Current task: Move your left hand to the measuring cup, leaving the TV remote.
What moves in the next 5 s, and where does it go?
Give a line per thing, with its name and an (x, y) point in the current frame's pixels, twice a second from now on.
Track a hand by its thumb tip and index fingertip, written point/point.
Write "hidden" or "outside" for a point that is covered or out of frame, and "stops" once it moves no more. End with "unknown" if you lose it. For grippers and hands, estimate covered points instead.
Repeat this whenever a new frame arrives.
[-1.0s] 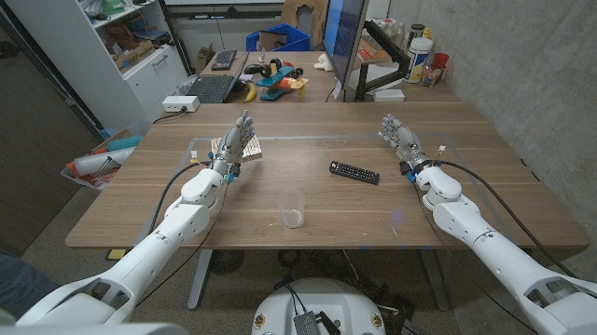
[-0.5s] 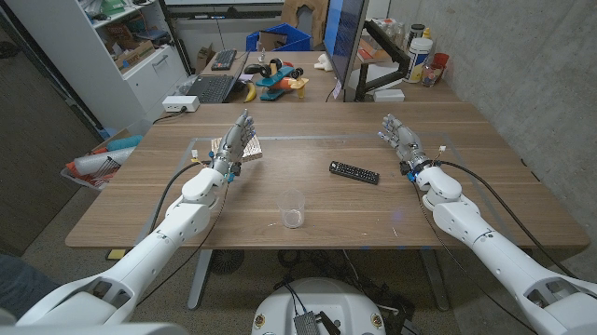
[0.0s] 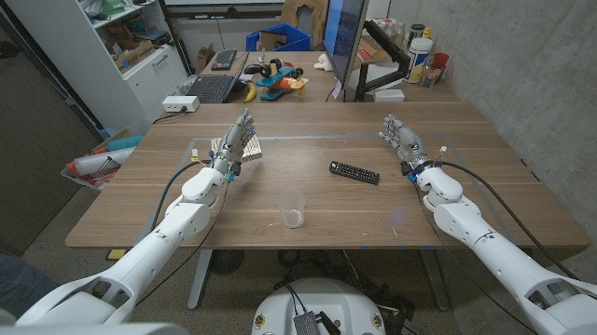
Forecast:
left robot hand: (253, 128)/(246, 110) (251, 129)/(245, 111) (250, 130)/(243, 111) (250, 130)/(243, 111) (250, 130)/(243, 113) (251, 130)/(244, 114) (251, 130)/(246, 115) (250, 129)/(249, 115) (253, 127)/(252, 115) (257, 127)/(257, 116) (262, 129)/(262, 118)

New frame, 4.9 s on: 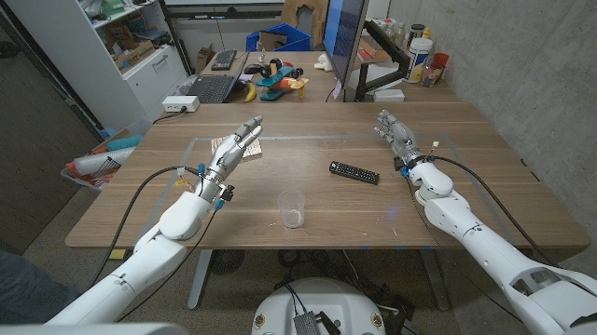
left robot hand: (261, 128)/(261, 117) (267, 133)/(266, 120) (271, 138)/(271, 123) (274, 144)/(272, 127) (277, 150)/(273, 130) (281, 158)/(277, 136) (286, 167)/(281, 142) (292, 175)/(284, 145) (296, 182)/(289, 151) (302, 188)/(296, 158) (309, 194)/(305, 164)

